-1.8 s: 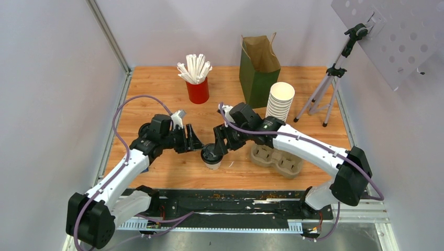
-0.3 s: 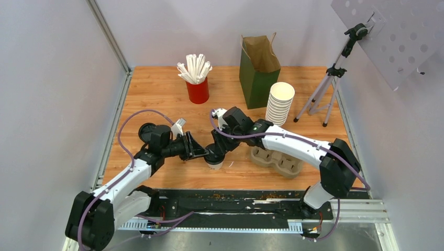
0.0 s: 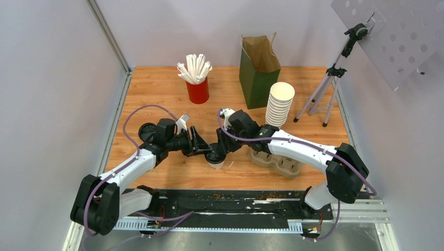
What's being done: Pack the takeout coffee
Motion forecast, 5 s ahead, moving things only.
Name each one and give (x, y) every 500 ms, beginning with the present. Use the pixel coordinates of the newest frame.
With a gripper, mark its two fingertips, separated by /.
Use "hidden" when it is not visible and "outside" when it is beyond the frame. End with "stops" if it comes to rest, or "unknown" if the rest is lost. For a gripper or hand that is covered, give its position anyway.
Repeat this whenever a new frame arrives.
robot's right gripper: (218, 150)/(223, 147) (217, 150)/(222, 147) (216, 150)/(222, 148) (216, 151)/(222, 148) (215, 150)/(220, 148) (212, 150)/(216, 146) (212, 150)/(218, 143) (216, 146)/(230, 142) (214, 153)/(227, 154) (211, 158)/(220, 160) (212, 158)/(219, 160)

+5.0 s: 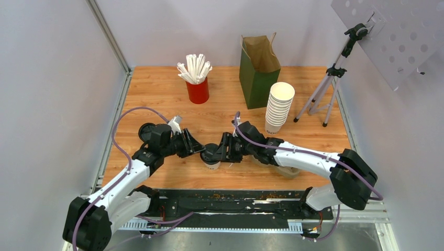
robot's left gripper: (200, 150)/(205, 148) (199, 150)/(204, 147) (200, 150)/(204, 148) (201, 149)/(205, 147) (204, 149)/(208, 148) (205, 150)/(209, 148) (192, 122)/(207, 119) (171, 140)/(190, 138) (160, 134)/(179, 130) (185, 139)/(199, 139) (198, 147)/(209, 147)
robot's right gripper: (212, 158)/(219, 160) (214, 157)/(219, 159) (215, 157)/(219, 159) (215, 155)/(223, 155) (221, 147)/(225, 146) (223, 149)/(226, 149) (225, 130)/(243, 123) (244, 118)/(266, 108) (258, 103)/(278, 96) (268, 95)/(274, 93) (271, 95)/(276, 93)

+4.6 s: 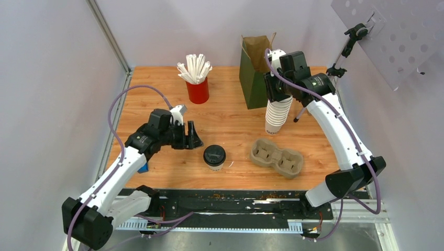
coffee cup with black lid: (214, 157) (216, 158) (218, 159) (220, 159) (221, 160) (221, 160) (221, 160) (221, 160) (222, 161) (224, 163) (225, 163)
dark paper cup with white interior: (281, 96) (281, 95) (282, 94) (282, 93) (285, 88) (268, 88) (229, 105) (211, 121) (202, 135) (200, 138) (200, 140)
robot's left gripper: (190, 144)/(203, 144) (201, 148)/(210, 148) (207, 149)/(214, 149) (212, 153)/(218, 153) (208, 136)/(222, 137) (180, 131)/(199, 130) (140, 136)/(159, 126) (143, 139)/(153, 128) (149, 134)/(157, 128) (150, 131)/(158, 126) (152, 128)/(156, 126)
robot's right gripper: (268, 96)/(273, 94) (272, 94)/(277, 92) (271, 94)/(274, 92) (272, 94)/(273, 93) (278, 85)/(278, 85) (272, 75)/(273, 74) (225, 111)/(225, 110) (206, 129)/(206, 128) (205, 148)/(205, 147) (204, 151)/(204, 150) (200, 152)/(199, 150)

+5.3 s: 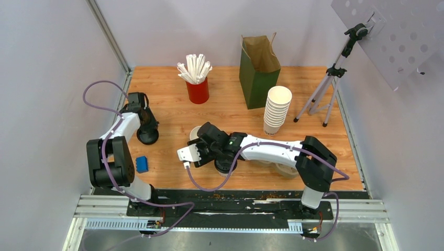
black plastic lid: (148, 134) (148, 134) (148, 134) (152, 132) (173, 129) (195, 125) (205, 124) (206, 125) (207, 125) (204, 119) (203, 120)
robot's left gripper: (154, 129)/(155, 128) (154, 128)/(154, 128) (153, 127)/(153, 127) (152, 125)/(152, 125) (172, 107)/(172, 107) (200, 120)/(200, 120) (201, 123)/(201, 123) (202, 122)/(202, 122) (202, 123)/(202, 123) (198, 114)/(203, 112) (158, 121)/(171, 111)
robot's right gripper: (200, 155)/(197, 145) (195, 149)/(192, 130) (195, 151)/(194, 131) (193, 145)/(195, 123) (195, 143)/(203, 117) (198, 142)/(206, 114) (207, 133)/(216, 107) (206, 139)/(213, 112) (204, 136)/(209, 115) (203, 133)/(208, 113) (199, 125)/(208, 110)

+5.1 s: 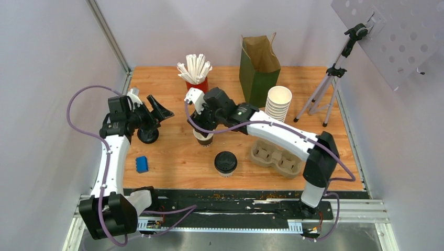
black plastic lid: (203, 123) (202, 125) (202, 127) (202, 130) stops
robot's left gripper: (160, 124)/(172, 114) (170, 133)/(179, 123) (171, 134)/(180, 125) (173, 136)/(181, 127) (175, 138)/(182, 129) (175, 137)/(182, 128) (178, 136)/(184, 128) (182, 136)/(188, 128) (184, 135)/(190, 128) stops
robot's right gripper: (197, 129)/(206, 115) (200, 137)/(209, 123) (200, 136)/(210, 122) (199, 136)/(209, 121) (198, 136)/(208, 122) (200, 135)/(210, 122) (200, 135)/(210, 121) (199, 135)/(209, 122) (199, 137)/(208, 124) (198, 139)/(209, 123) (201, 127)/(211, 115)

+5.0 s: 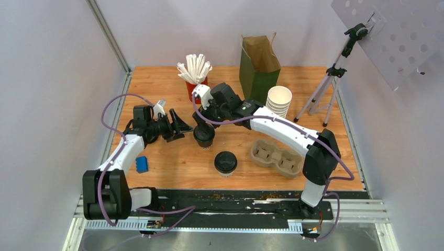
robot's left gripper: (185, 135)/(193, 129) (187, 135)/(195, 130) (191, 134)/(197, 130) (192, 135)/(198, 130) (197, 135)/(203, 131) (198, 135)/(204, 132) (199, 135)/(205, 132) (198, 135)/(204, 132) (198, 136)/(204, 133) (196, 138)/(202, 135) (196, 139)/(202, 136)
robot's right gripper: (200, 128)/(210, 116) (205, 129)/(215, 118) (207, 128)/(213, 122) (208, 128)/(211, 124) (207, 128)/(211, 124) (213, 126)/(218, 122) (213, 128)/(217, 125) (215, 130)/(216, 129) (215, 130)/(216, 129) (211, 128)/(213, 126) (209, 127)/(211, 126)

